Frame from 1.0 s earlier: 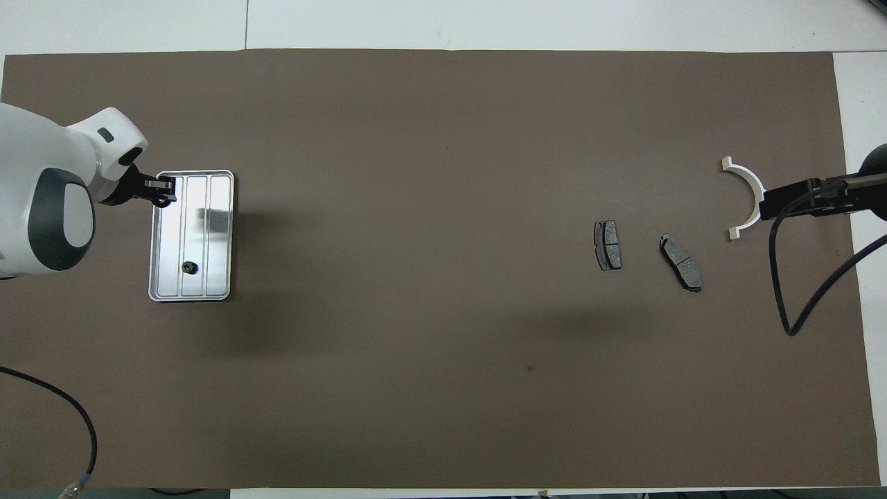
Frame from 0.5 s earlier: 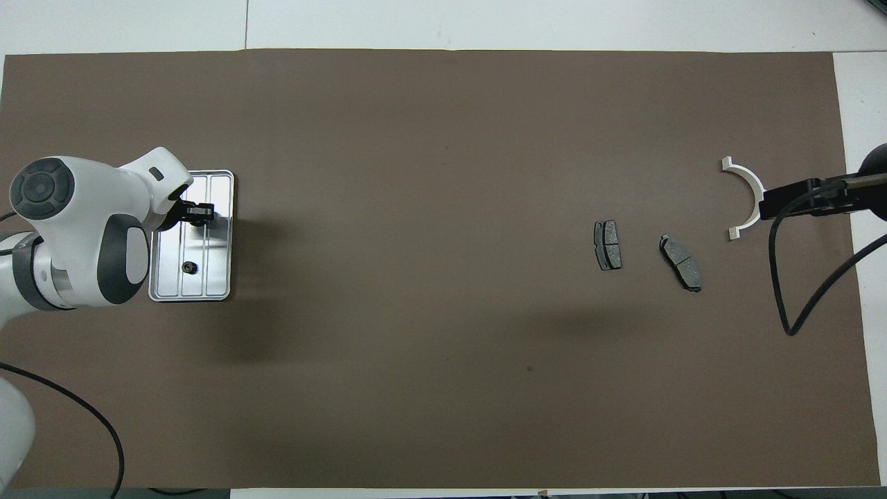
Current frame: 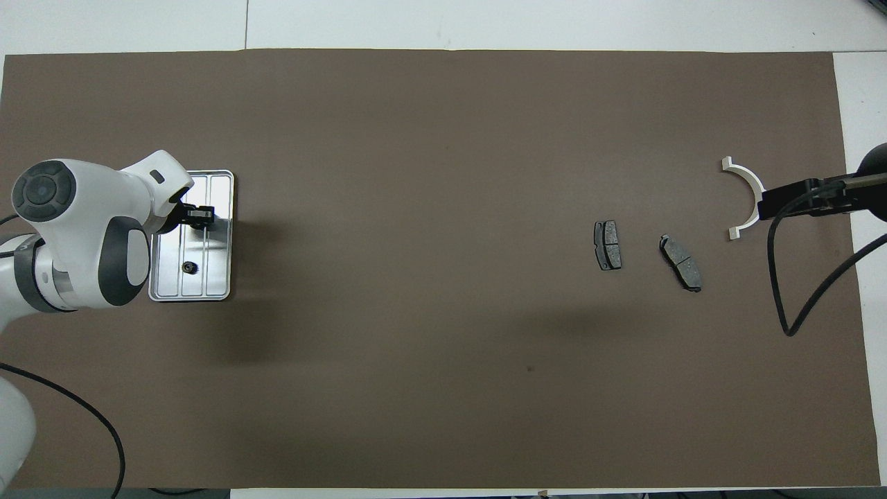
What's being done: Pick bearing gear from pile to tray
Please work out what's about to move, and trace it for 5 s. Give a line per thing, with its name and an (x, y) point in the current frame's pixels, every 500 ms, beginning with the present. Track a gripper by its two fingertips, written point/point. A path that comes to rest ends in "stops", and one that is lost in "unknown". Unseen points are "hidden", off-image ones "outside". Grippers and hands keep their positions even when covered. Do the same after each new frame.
robot's left gripper: (205, 215)/(188, 214) (206, 215)/(188, 215) (214, 216)/(178, 215) (206, 200)/(155, 198) (165, 177)/(107, 183) (113, 212)/(43, 220) (89, 251)/(10, 258) (91, 250)/(10, 256) (105, 250)/(26, 255) (100, 251)/(21, 251) (100, 250)/(21, 250)

